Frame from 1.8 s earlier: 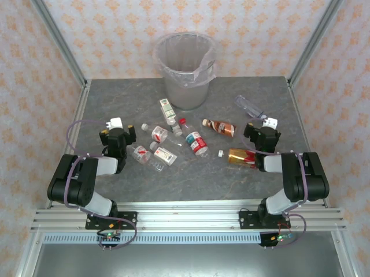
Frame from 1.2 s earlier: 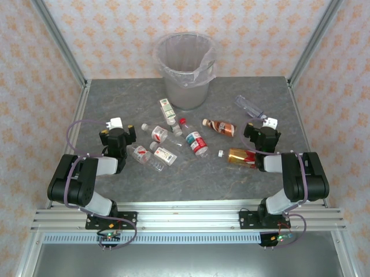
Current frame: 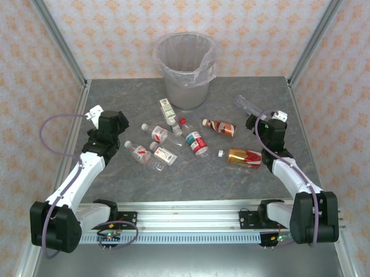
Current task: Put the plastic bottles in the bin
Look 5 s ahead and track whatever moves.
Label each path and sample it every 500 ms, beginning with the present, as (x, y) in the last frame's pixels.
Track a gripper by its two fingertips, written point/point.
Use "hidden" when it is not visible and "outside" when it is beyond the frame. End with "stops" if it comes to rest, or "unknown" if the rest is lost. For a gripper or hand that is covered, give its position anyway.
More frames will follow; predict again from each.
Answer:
clear bottle with red and white label: (145, 156) (145, 156) (145, 156) (145, 156) (145, 154) (145, 153) (143, 132) (153, 84) (168, 57) (180, 51) (187, 63)
robot's left gripper: (97, 128)/(117, 116) (107, 152)/(122, 136) (121, 159)/(134, 142) (135, 163)/(148, 148) (138, 162)/(147, 153) (139, 156)/(147, 149) (136, 135)/(145, 129) (149, 81)/(159, 76) (162, 35)/(172, 30) (177, 45)/(186, 40) (183, 48)/(197, 42)
robot's right gripper: (254, 116)/(273, 125) (248, 117)/(265, 126) (247, 119)/(264, 127) (235, 119)/(252, 124) (230, 122)/(248, 127) (231, 121)/(249, 125) (234, 119)/(253, 124) (238, 115)/(256, 121) (239, 117)/(257, 123) (239, 120)/(257, 127) (239, 122)/(256, 129)

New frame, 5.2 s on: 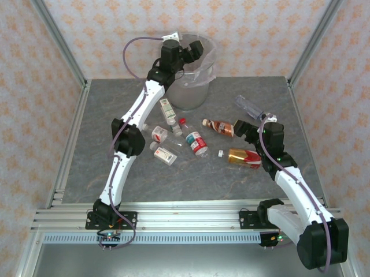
robot's left gripper: (183, 50)/(198, 44) (176, 42)/(195, 36) (169, 58)/(188, 52) (148, 78)/(167, 71) (130, 106)/(148, 97) (120, 125)/(138, 114) (118, 127)/(136, 116) (115, 129)/(134, 118) (118, 130)/(136, 120) stops
robot's right gripper: (239, 123)/(256, 129) (238, 126)/(255, 133) (238, 133)/(256, 141) (230, 132)/(248, 137) (224, 132)/(242, 129) (221, 134)/(236, 124) (218, 137)/(229, 124) (218, 139)/(226, 128) (220, 137)/(225, 130) (222, 134)/(228, 127) (223, 132)/(229, 125)

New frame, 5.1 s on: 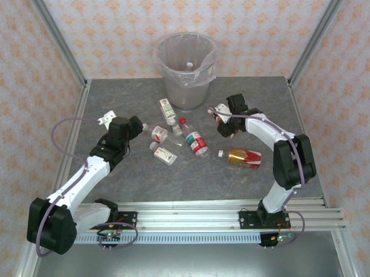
brown coffee bottle: (223, 122) (223, 109) (222, 84) (220, 56) (210, 34) (199, 38) (194, 57) (190, 77) hidden hidden hidden
robot's left gripper: (116, 131)/(134, 120) (110, 134)/(127, 121) (109, 136)/(126, 122) (111, 135)/(128, 122) (111, 135)/(129, 122) (111, 136)/(128, 123) (111, 136)/(128, 123) (111, 137)/(128, 124) (111, 137)/(129, 125) (114, 139)/(131, 127) (116, 139)/(133, 127)
robot's right gripper: (222, 130)/(230, 123) (220, 116)/(229, 111) (216, 92)/(227, 89) (211, 62)/(221, 61) (199, 36)/(209, 37) (190, 43)/(199, 43) (190, 54)/(199, 53) (188, 55)/(201, 53) (189, 59)/(202, 55) (192, 64)/(206, 58) (194, 61)/(212, 54)

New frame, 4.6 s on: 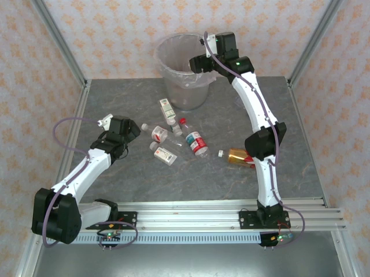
square clear bottle with white label: (165, 155) (165, 155) (165, 155) (167, 156) (169, 158) (171, 160) (164, 160) (154, 160) (154, 159) (154, 157) (153, 156)
robot's left gripper: (114, 139)/(131, 127) (117, 139)/(135, 128) (124, 139)/(142, 129) (140, 152)/(157, 141) (156, 168)/(174, 157) (162, 164)/(179, 153) (157, 165)/(174, 153) (143, 166)/(158, 152) (146, 166)/(159, 150) (149, 163)/(160, 146) (148, 164)/(159, 151)
robot's right gripper: (192, 63)/(207, 58) (195, 61)/(215, 54) (207, 80)/(229, 74) (219, 102)/(240, 102) (223, 109)/(243, 112) (226, 112)/(246, 116) (224, 113)/(244, 117) (223, 113)/(242, 116) stops

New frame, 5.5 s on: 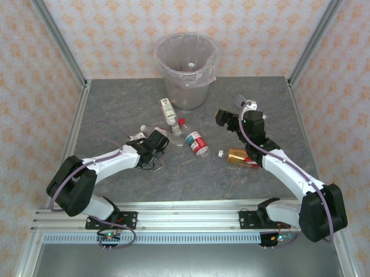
square clear bottle with white label: (149, 154) (143, 145) (136, 134) (142, 105) (149, 77) (162, 53) (175, 38) (177, 50) (177, 51) (182, 55) (189, 69)
robot's left gripper: (144, 158)/(156, 151) (136, 153)/(148, 147) (131, 138)/(144, 132) (126, 118)/(139, 112) (139, 83)/(153, 79) (156, 53)/(170, 51) (168, 42)/(181, 39) (170, 57)/(182, 53) (171, 58)/(183, 54) (172, 58)/(186, 53) (180, 58)/(196, 51)
robot's right gripper: (221, 111)/(239, 115) (223, 108)/(241, 113) (222, 108)/(239, 113) (219, 110)/(237, 114) (213, 114)/(230, 115) (214, 118)/(230, 118) (218, 116)/(235, 117) (220, 120)/(237, 121) stops

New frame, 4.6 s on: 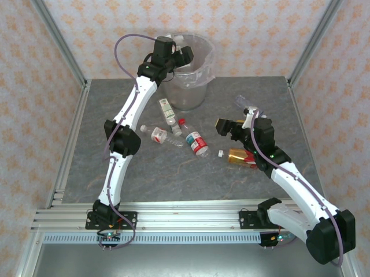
square clear bottle with white label: (183, 55) (190, 73) stops
gold and red bottle: (242, 158) (242, 158) (242, 158) (242, 158) (242, 158) (242, 159) (242, 160) (242, 162) (240, 163) (239, 159) (234, 149)
robot's left gripper: (173, 58)/(188, 52) (181, 58)/(197, 52) (175, 51)/(193, 46) (161, 71)/(180, 68) (139, 96)/(159, 91) (126, 114)/(146, 107) (115, 118)/(136, 109) (113, 119)/(134, 110) (113, 120)/(134, 111) (114, 121)/(134, 112) (118, 122)/(138, 113)
robot's right gripper: (220, 120)/(237, 122) (220, 120)/(237, 122) (226, 129)/(245, 134) (232, 148)/(252, 151) (226, 149)/(245, 142) (232, 159)/(244, 144) (235, 162)/(244, 146) (238, 170)/(244, 157) (238, 170)/(243, 158) (237, 165)/(242, 154) (229, 152)/(236, 143)

